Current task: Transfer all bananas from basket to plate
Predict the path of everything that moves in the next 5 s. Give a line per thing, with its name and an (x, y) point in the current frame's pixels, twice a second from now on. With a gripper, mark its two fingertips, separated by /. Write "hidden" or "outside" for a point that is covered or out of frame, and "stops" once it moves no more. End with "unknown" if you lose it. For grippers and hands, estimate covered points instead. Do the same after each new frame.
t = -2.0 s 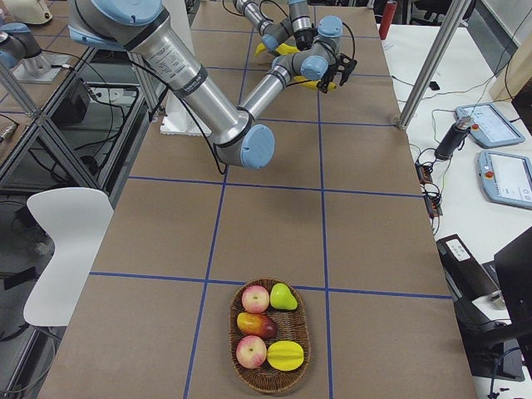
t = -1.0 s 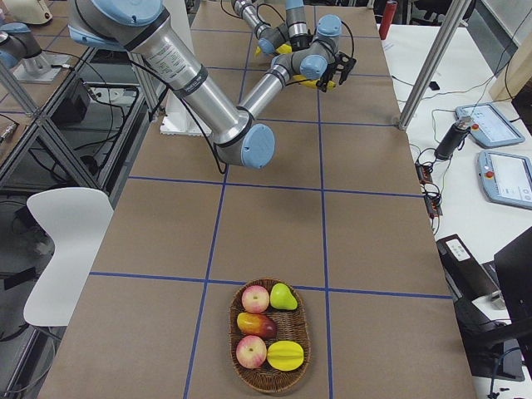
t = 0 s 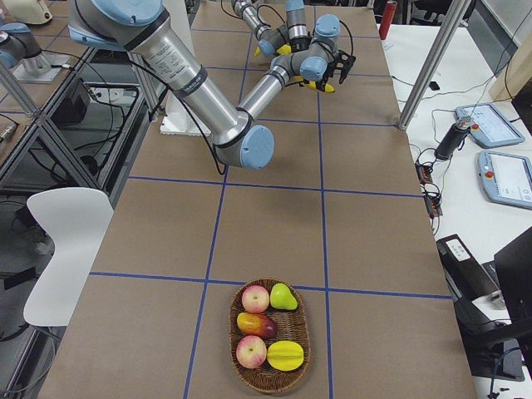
yellow banana: (314, 85) (314, 84) (312, 67) (311, 47) (306, 39) (301, 38) (300, 39) (298, 39) (296, 40) (293, 42) (292, 42)
robot's left gripper: (302, 86)/(307, 84) (302, 85)/(307, 83) (302, 74)/(306, 72) (303, 45)/(307, 44) (296, 40)/(298, 40) (293, 37)/(294, 38) (291, 39)/(292, 39) (290, 40)/(290, 40) (290, 40)/(291, 40) (291, 37)/(292, 38) (296, 34)/(297, 35)
robot's right gripper: (330, 78)/(323, 90) (333, 73)/(323, 90) (344, 85)/(333, 102) (349, 97)/(338, 114) stops

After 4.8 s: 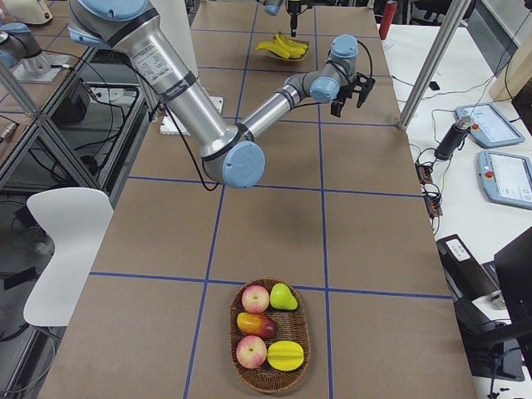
robot's left gripper: (292, 36)/(293, 37) (304, 30)/(306, 30) (324, 17)/(327, 16) (336, 3)/(336, 9) outside/(329, 5) outside outside outside outside outside outside
robot's right gripper: (348, 99)/(338, 116) (349, 100)/(339, 117) (357, 130)/(350, 149) (361, 174)/(361, 196) (343, 231)/(348, 257) (326, 256)/(328, 287) (311, 273)/(311, 304) (312, 265)/(309, 296) (312, 264)/(310, 295) stops

